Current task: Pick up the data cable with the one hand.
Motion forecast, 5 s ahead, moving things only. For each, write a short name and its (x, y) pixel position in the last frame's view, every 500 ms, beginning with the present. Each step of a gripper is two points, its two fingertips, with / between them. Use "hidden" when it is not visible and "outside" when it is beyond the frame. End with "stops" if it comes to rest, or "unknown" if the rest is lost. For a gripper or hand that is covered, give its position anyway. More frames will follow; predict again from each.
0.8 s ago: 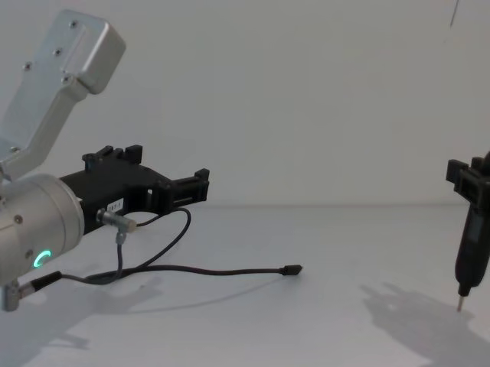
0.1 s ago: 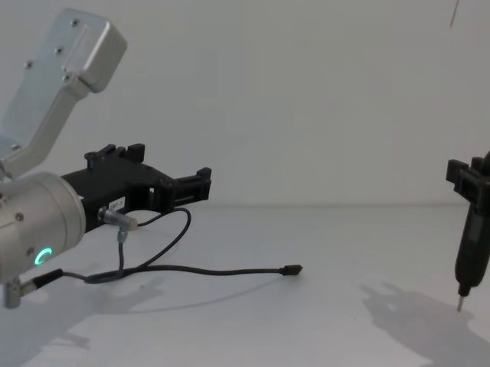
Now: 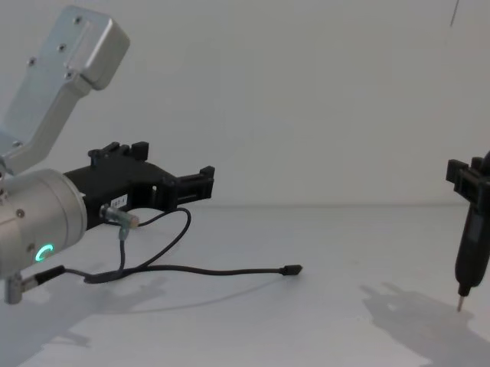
black data cable: (162, 254) (162, 254) (162, 254) (162, 254) (162, 254) (162, 254) (162, 256) (161, 258) (163, 251) (168, 235) (169, 215)
left gripper: (142, 148)/(209, 173) (176, 153)/(233, 184) (204, 165)/(251, 204) (212, 207)/(245, 249) (214, 225)/(242, 267) (214, 242)/(242, 286) (207, 258)/(230, 297) (203, 269)/(216, 290) (209, 262)/(214, 272) (224, 228)/(227, 234) (232, 185)/(235, 191)

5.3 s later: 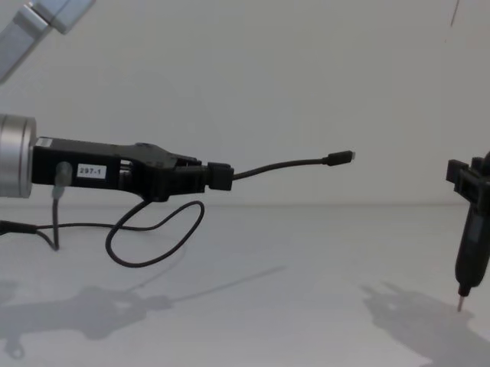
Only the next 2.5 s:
black test pen: (476, 231) (473, 203) (448, 108) (425, 50) (408, 50) (393, 61)
right gripper: (452, 171)/(476, 167) (449, 142)/(474, 138) (433, 58)/(459, 55) outside outside (369, 0)/(394, 0)

